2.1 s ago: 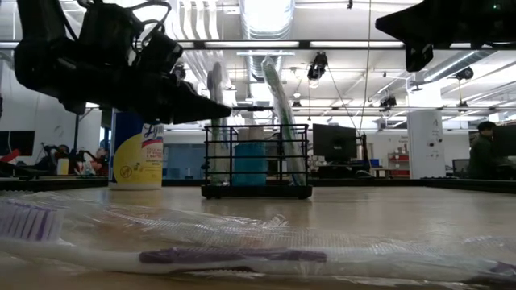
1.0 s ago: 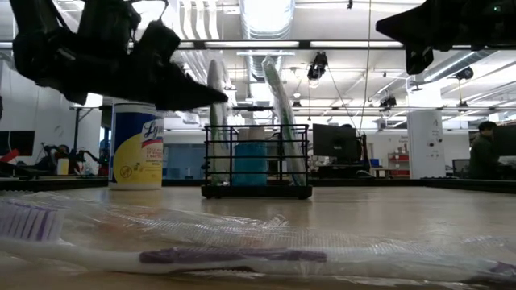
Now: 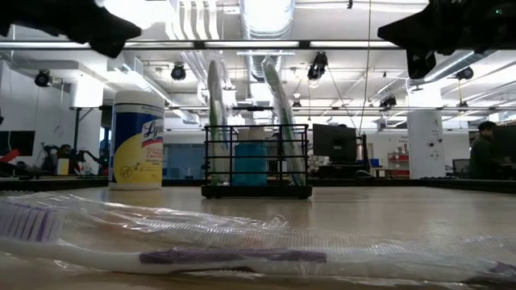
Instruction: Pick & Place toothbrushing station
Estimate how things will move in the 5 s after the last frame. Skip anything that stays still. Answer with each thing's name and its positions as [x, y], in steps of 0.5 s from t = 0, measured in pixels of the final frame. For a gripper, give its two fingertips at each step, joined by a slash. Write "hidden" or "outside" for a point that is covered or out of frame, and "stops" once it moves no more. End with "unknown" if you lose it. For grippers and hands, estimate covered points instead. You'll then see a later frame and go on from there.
purple and white wrapped toothbrush: [250, 254] [250, 254] [250, 254] [250, 254] [250, 254] [250, 254] [250, 254] [246, 257] [235, 267] stops
orange and white wrapped toothbrush: [153, 214] [153, 214] [153, 214] [153, 214] [153, 214] [153, 214] [153, 214] [154, 214] [165, 169] [190, 68] [215, 11]
robot's left gripper: [138, 32]/[134, 29] [129, 69]/[128, 68] [125, 81]/[124, 80] [120, 36]/[120, 35] [102, 61]/[75, 50] [103, 148]/[7, 138] [97, 213]/outside [88, 223]/[67, 228] [136, 157]/[135, 158] [153, 74]/[152, 74] [185, 14]/[184, 14]
robot's right gripper: [378, 30]/[378, 31] [378, 42]/[378, 42] [378, 50]/[378, 50] [378, 54]/[378, 54] [378, 54]/[378, 54] [379, 54]/[379, 54] [378, 54]/[378, 54] [378, 53]/[378, 54] [377, 39]/[377, 39] [377, 38]/[377, 39] [331, 3]/[330, 11]

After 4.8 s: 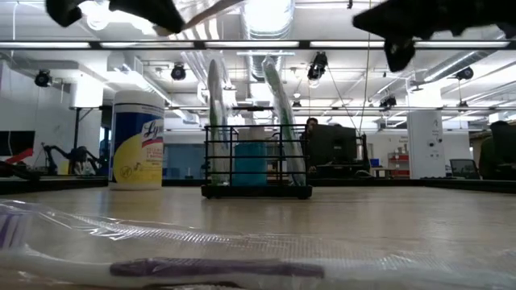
orange and white wrapped toothbrush: [208, 13] [226, 9] [244, 6] [260, 3] [264, 4] [264, 11] [273, 9] [295, 7] [325, 9] [355, 11] [314, 8]
robot's left gripper: [179, 25]/[178, 25] [187, 15]/[187, 15] outside outside outside outside outside outside outside [87, 11]/[87, 11] [103, 5]/[103, 4]
robot's right gripper: [354, 21]/[354, 21] outside/[298, 16] outside/[249, 28] outside/[239, 2] outside/[238, 4] outside outside outside outside outside outside

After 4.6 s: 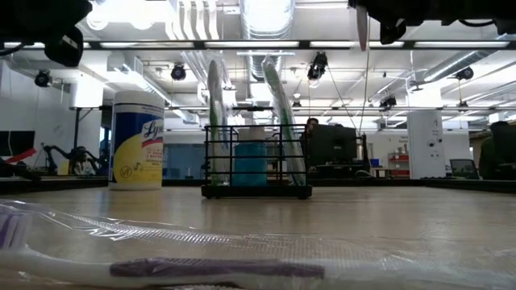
orange and white wrapped toothbrush: [361, 11] [302, 8] [243, 4] hidden hidden hidden hidden hidden hidden hidden hidden
robot's left gripper: [85, 10]/[85, 10] [108, 1]/[107, 0] outside outside outside outside outside outside outside outside outside

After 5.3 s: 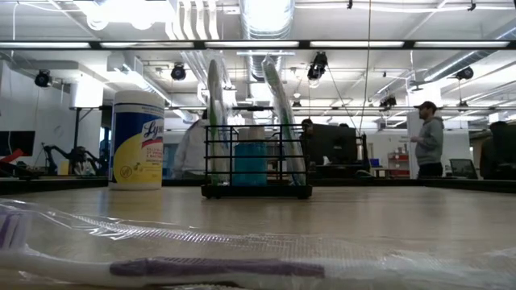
orange and white wrapped toothbrush: hidden hidden hidden [85, 22] [92, 30] [109, 20] [146, 24] [205, 40] [228, 48] [230, 29] [226, 44]
robot's left gripper: outside outside outside [94, 2]/[91, 0] [96, 11]/[93, 9] [103, 6]/[101, 4] [157, 2]/[155, 1] [211, 11]/[210, 9] [236, 37]/[236, 36] [235, 7]/[235, 6] outside
robot's right gripper: outside outside outside outside [415, 5]/[415, 5] [411, 15]/[410, 16] stops

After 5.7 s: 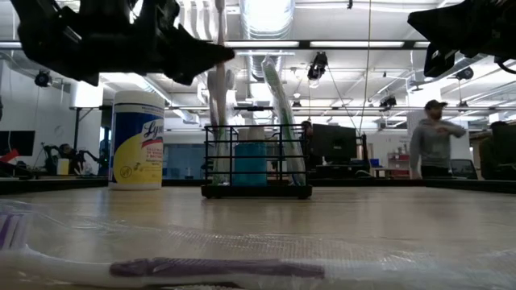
orange and white wrapped toothbrush: [221, 64] [226, 89] [230, 110] [228, 116] [228, 121] stops
robot's left gripper: [230, 51]/[230, 50] [240, 84]/[240, 83] [243, 106]/[243, 105] [242, 96]/[240, 93] [229, 88]/[225, 83] [223, 42]/[218, 34] [190, 8]/[190, 7] [130, 32]/[129, 32] [118, 64]/[118, 64] [117, 53]/[117, 53] [116, 49]/[115, 49]
robot's right gripper: [409, 17]/[409, 17] [409, 17]/[409, 17] [410, 17]/[409, 17] [410, 17]/[409, 17] [410, 16]/[409, 17] [410, 16]/[409, 17] [410, 16]/[410, 16] [407, 21]/[407, 22] [401, 28]/[401, 28] outside outside

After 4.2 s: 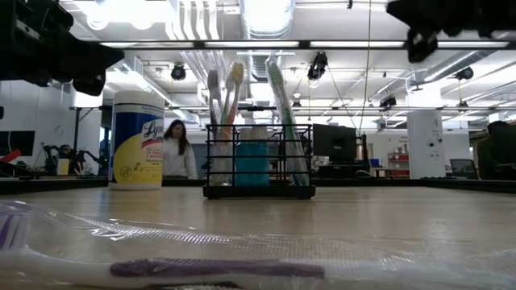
purple and white wrapped toothbrush: [235, 267] [235, 267] [235, 267] [235, 267] [238, 264] [242, 258] [226, 126] [214, 20] hidden hidden [356, 13]
robot's right gripper: [389, 7]/[388, 8] outside outside/[170, 7] [96, 71]/[174, 149] [119, 268]/[185, 249] outside [148, 231]/[150, 230] outside outside outside outside

